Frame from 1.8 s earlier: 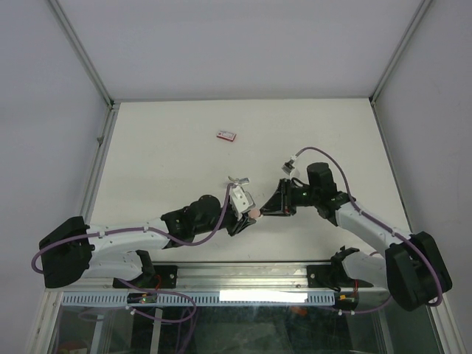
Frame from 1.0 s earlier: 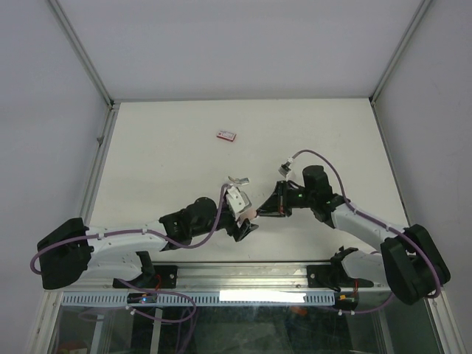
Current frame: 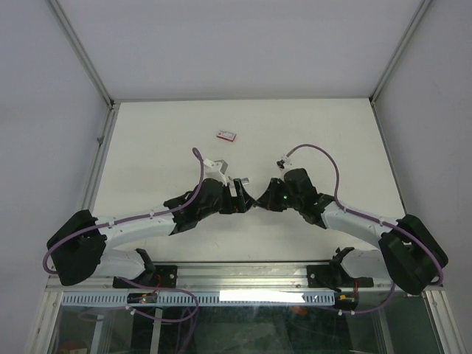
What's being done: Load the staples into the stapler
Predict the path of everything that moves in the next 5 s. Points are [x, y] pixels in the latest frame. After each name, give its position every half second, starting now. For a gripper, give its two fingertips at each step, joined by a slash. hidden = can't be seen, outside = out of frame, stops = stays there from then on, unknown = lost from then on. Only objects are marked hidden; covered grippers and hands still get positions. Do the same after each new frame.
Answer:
robot's left gripper: [235, 201]/[254, 200] [233, 204]/[253, 202] [236, 204]/[251, 202] [237, 205]/[253, 203] [237, 204]/[253, 204] [236, 204]/[251, 204] [233, 203]/[248, 203] [231, 201]/[246, 202] [242, 195]/[258, 198] [240, 199]/[256, 203] [237, 200]/[253, 203]

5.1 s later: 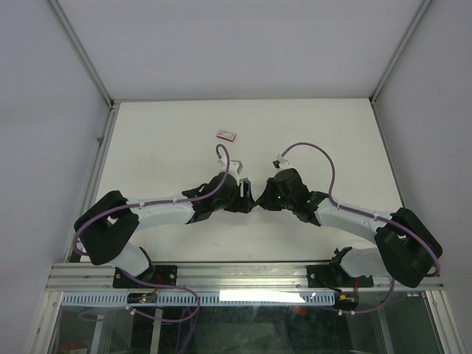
red and white staple box: [226, 136] [226, 136] [226, 136] [226, 136] [226, 136] [226, 136] [226, 136] [227, 135] [229, 134] [236, 135] hidden
robot's left gripper: [237, 200]/[253, 203] [236, 201]/[250, 202] [226, 205]/[238, 205] [218, 202]/[234, 202] [212, 190]/[230, 188] [213, 190]/[231, 187] [204, 165]/[224, 161] [207, 142]/[224, 136] [217, 137]/[232, 131] [230, 130]/[245, 127] [239, 134]/[254, 139]
robot's right gripper: [259, 201]/[259, 201] [257, 201]/[257, 201] [261, 199]/[261, 199] [262, 197]/[262, 197] [262, 202]/[267, 203] [267, 203]/[272, 205] [274, 197]/[282, 200] [279, 188]/[288, 189] [279, 189]/[289, 190] [280, 191]/[289, 192] [280, 193]/[290, 195]

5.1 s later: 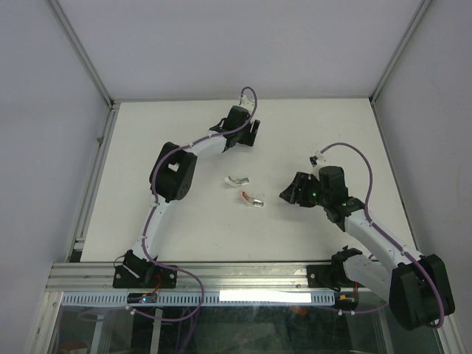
robot's left gripper: [239, 134]/[253, 139] [246, 143]/[255, 149] [255, 162]/[265, 173] [249, 164]/[266, 175] [252, 168]/[263, 175] [255, 170]/[261, 175] [255, 210]/[259, 218] [254, 217]/[259, 225] [255, 218]/[259, 226] [253, 220]/[258, 228] [240, 209]/[258, 228]
robot's right gripper: [281, 195]/[290, 196] [281, 195]/[291, 196] [282, 194]/[291, 195] [282, 195]/[294, 197] [282, 195]/[295, 197] [284, 192]/[297, 194] [281, 190]/[290, 192] [270, 207]/[273, 208] [269, 210]/[270, 210] [266, 214]/[267, 214] [266, 215]/[266, 215]

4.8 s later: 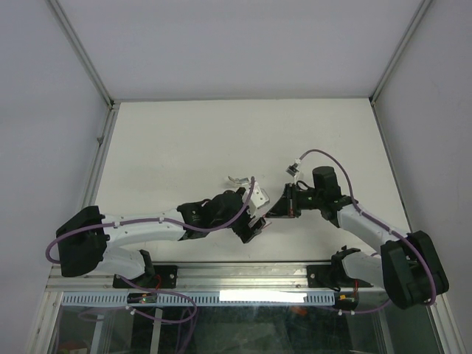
red and white staple box: [262, 224] [261, 219] [259, 213] [259, 212] [258, 214] [258, 216] [259, 217] [260, 218] [263, 224] [267, 229] [273, 227]
cardboard staple tray: hidden hidden hidden hidden hidden hidden hidden [258, 220] [257, 226] [254, 232] [252, 232]
robot's left gripper: [248, 211]/[261, 231] [233, 203]/[252, 211] [234, 220]/[242, 218] [239, 219]/[244, 217] [241, 220]/[246, 218] [245, 219]/[249, 217] [249, 220]/[250, 220] [250, 220]/[250, 220] [247, 228]/[248, 228] [243, 235]/[244, 235] [242, 234]/[243, 234]
robot's right gripper: [266, 215]/[266, 215] [267, 215]/[267, 215] [269, 204]/[269, 204] [268, 206]/[268, 206] [268, 207]/[268, 207] [267, 208]/[267, 208] [267, 211]/[268, 211] [267, 212]/[267, 212] [270, 218]/[270, 218] [274, 224]/[274, 224] [282, 219]/[283, 219]

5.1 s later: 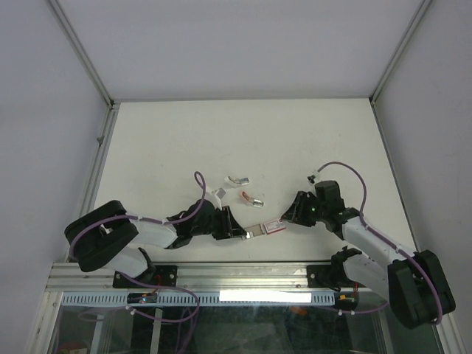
small metal staple strip: [249, 235] [249, 234] [249, 234] hidden hidden [249, 232] [251, 210] stops
robot's left gripper: [240, 233]/[245, 232] [220, 206]/[239, 204] [171, 152]/[194, 147] [164, 156]/[189, 153] [164, 156]/[189, 153] [166, 156]/[189, 154] [208, 174]/[222, 181] [237, 196]/[242, 204] [247, 207]/[250, 212] stops
robot's right gripper: [282, 217]/[288, 219] [280, 204]/[289, 206] [252, 230]/[260, 229] [249, 228]/[253, 227] [252, 231]/[253, 231] [251, 228]/[251, 228] [251, 207]/[251, 207] [247, 208]/[247, 208] stops

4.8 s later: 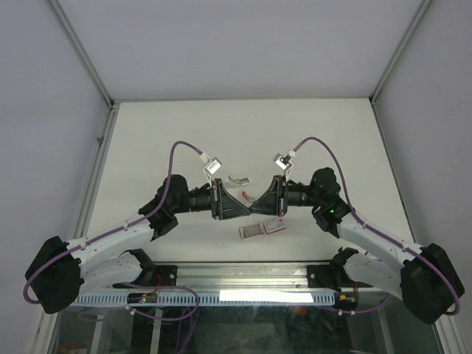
small metal staple strip: [251, 212] [249, 212] [233, 218] [221, 223] [223, 219] [223, 219] [223, 219] hidden hidden hidden hidden
robot's left gripper: [249, 209]/[250, 210] [247, 207]/[248, 208] [236, 208]/[238, 209] [218, 221]/[220, 221] [219, 219]/[222, 218] [209, 217]/[228, 216] [155, 166]/[177, 156] [162, 166]/[187, 162] stops
robot's right gripper: [247, 210]/[247, 210] [249, 210]/[249, 208] [254, 209]/[255, 207] [258, 209]/[261, 208] [261, 213]/[264, 212] [262, 214]/[266, 213] [228, 214]/[238, 213] [216, 217]/[227, 217] [222, 218]/[227, 218] [224, 216]/[228, 216] [222, 215]/[224, 214]

